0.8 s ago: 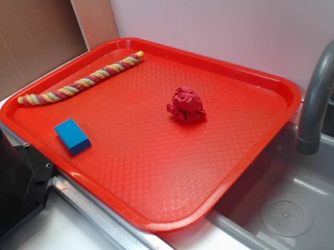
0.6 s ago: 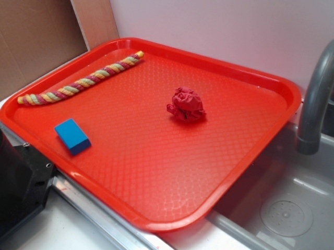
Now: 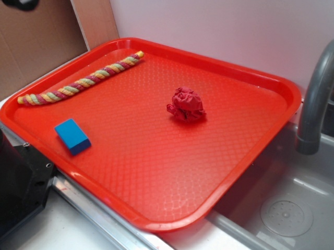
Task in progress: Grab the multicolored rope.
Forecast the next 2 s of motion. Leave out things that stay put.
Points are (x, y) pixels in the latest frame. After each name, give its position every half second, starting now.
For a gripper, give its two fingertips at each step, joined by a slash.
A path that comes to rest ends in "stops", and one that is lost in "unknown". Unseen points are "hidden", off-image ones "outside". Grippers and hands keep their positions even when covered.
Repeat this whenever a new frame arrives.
robot's right gripper: outside/(29, 7) (42, 31)/(68, 45) (48, 58)/(70, 72) (58, 92)/(76, 104) (66, 94)/(74, 100)

